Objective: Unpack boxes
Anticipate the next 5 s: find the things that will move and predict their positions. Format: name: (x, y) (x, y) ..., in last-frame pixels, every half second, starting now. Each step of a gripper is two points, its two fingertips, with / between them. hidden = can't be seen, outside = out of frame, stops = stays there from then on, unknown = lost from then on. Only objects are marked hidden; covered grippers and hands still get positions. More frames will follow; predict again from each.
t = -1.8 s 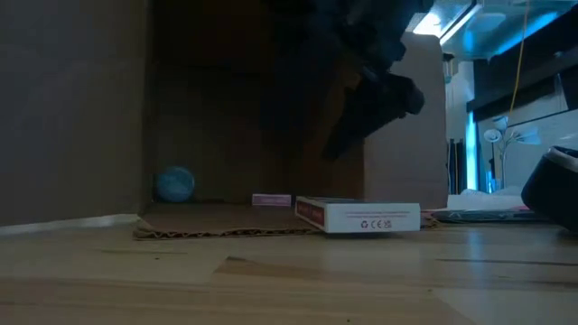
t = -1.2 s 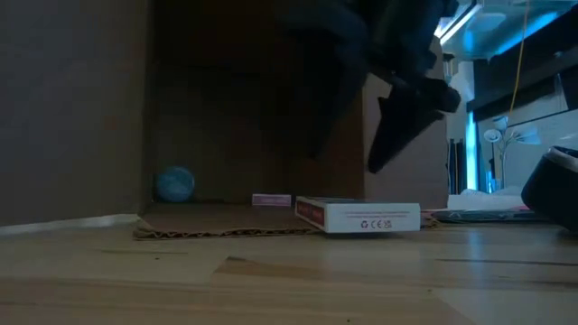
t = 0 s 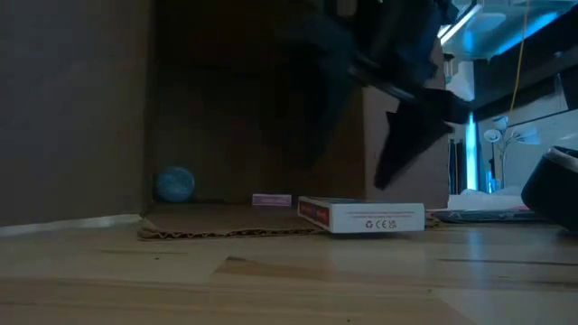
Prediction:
red and white playing card box: (361, 215) (361, 216) (364, 215) (391, 182) (440, 154) (464, 190) (470, 202) (474, 209) stops
pink playing card box: (272, 200) (272, 200) (270, 200) (269, 200) (262, 199) (244, 198) (243, 198) (243, 199) (244, 199) (247, 199) (252, 199)
round blue patterned tin: (175, 184) (175, 184) (173, 184) (172, 184) (164, 184) (145, 183) (144, 183) (143, 183) (143, 183) (144, 184) (148, 184)
large brown cardboard box: (228, 112) (228, 112) (227, 112) (225, 112) (219, 112) (204, 111) (203, 111) (203, 111) (204, 111) (206, 111) (210, 111)
robot's left gripper: outside outside outside outside (153, 11)/(153, 11) (139, 3)/(138, 2) outside outside outside outside outside
robot's right gripper: (307, 170)/(380, 188) (308, 225)/(386, 232) (327, 238)/(381, 239) (372, 180)/(407, 168) (430, 170)/(445, 145) (461, 197)/(473, 162) (411, 203)/(434, 173) (179, 117)/(241, 136) (174, 139)/(226, 148) (201, 151)/(239, 156) (228, 151)/(240, 153)

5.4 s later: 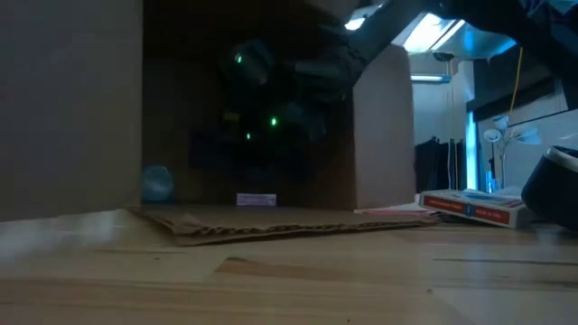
red and white playing card box: (474, 209) (476, 209) (476, 209) (480, 209) (483, 209) stops
pink playing card box: (256, 200) (260, 200) (264, 205) (379, 213) (475, 220) (490, 221) (485, 221) (491, 224) (499, 226) (504, 226) (509, 226)
round blue patterned tin: (154, 184) (152, 184) (154, 183) (156, 183) (158, 183) (161, 182) (155, 181) (147, 181) (141, 182) (135, 182) (130, 182)
black rounded device with silver rim: (556, 188) (556, 188) (556, 188) (556, 188) (556, 188) (556, 188) (556, 188) (561, 187) (566, 187) (568, 188) (570, 189)
robot's right gripper: (233, 179)/(239, 180) (230, 200)/(236, 200) (220, 208)/(228, 207) (343, 216)/(350, 213) (353, 129)/(359, 129) (172, 117)/(181, 116) (168, 141)/(175, 141) (159, 151)/(180, 151) (145, 160)/(168, 156) (134, 135)/(156, 136) (128, 176)/(148, 174)

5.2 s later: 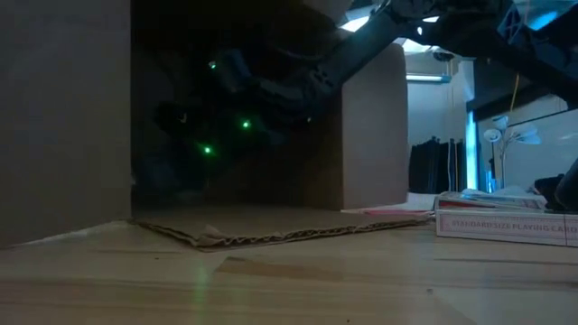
round blue patterned tin: (128, 182) (128, 182) (117, 182) (114, 180) (104, 180) (100, 181) (100, 183) (102, 186) (104, 189) (101, 189) (92, 189)
large brown cardboard box: (203, 116) (204, 116) (209, 116) (201, 116) (194, 116) (188, 116) stops
robot's right gripper: (135, 194)/(153, 189) (138, 196)/(157, 190) (115, 201)/(140, 193) (112, 146)/(138, 142) (116, 141)/(138, 140) (96, 188)/(119, 183) (96, 200)/(97, 200) (109, 199)/(109, 199) (112, 155)/(112, 155) (121, 160)/(121, 160) (131, 205)/(131, 205)

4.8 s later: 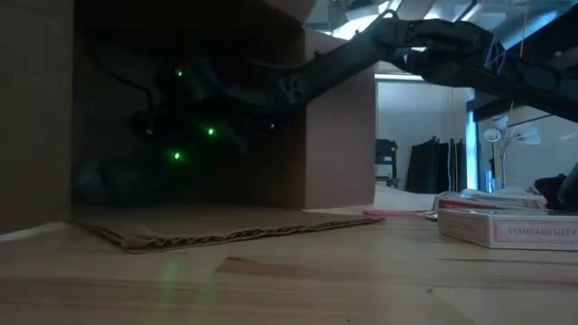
round blue patterned tin: (92, 188) (92, 190) (100, 191) (113, 191) (126, 191) (134, 190) (128, 187) (122, 190) (161, 193) (181, 193) (227, 191)
robot's right gripper: (126, 200)/(126, 200) (161, 203)/(161, 203) (104, 145)/(104, 145) (119, 159)/(119, 159) (115, 182)/(115, 182) (144, 180)/(144, 180) (132, 177)/(132, 177) (122, 185)/(122, 185) (155, 174)/(155, 174) (158, 135)/(158, 135) (204, 199)/(204, 199)

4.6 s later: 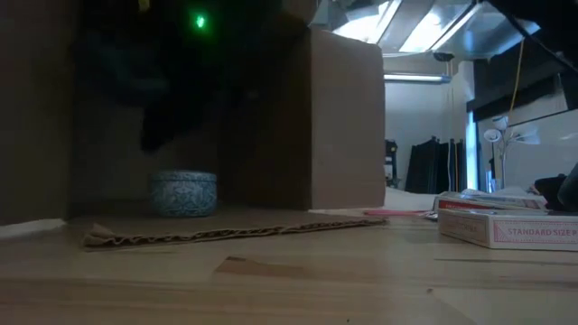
round blue patterned tin: (183, 193) (238, 190) (263, 190) (281, 190) (298, 190) (365, 198) (383, 202) stops
large brown cardboard box: (186, 114) (185, 114) (185, 114) (186, 113) (186, 113) (203, 113) (198, 113) (204, 106) (191, 93) (180, 88) (171, 88)
robot's right gripper: (150, 146)/(150, 146) (227, 205)/(227, 205) (307, 174)/(307, 174) (209, 150)/(209, 150) (256, 206)/(256, 206) (348, 214)/(348, 214) (372, 176)/(372, 176) (364, 72)/(364, 72) (359, 3)/(359, 3) outside (278, 7)/(276, 24)

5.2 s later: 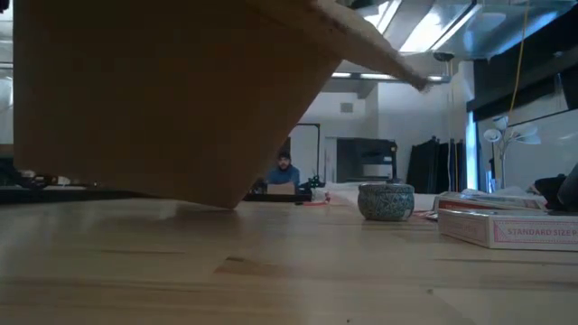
large brown cardboard box: (167, 88) (161, 94) (156, 99) (157, 98) (157, 93) (135, 81) (128, 77) (128, 74) (135, 72) (137, 83) (155, 88)
robot's right gripper: (267, 2)/(265, 19) (236, 61)/(239, 62) (194, 84)/(197, 82) (209, 46)/(209, 46) outside (335, 18)/(334, 22) (337, 20)/(342, 15) (324, 50)/(332, 29) (316, 52)/(324, 33) (320, 36)/(320, 36) (353, 43)/(353, 43)

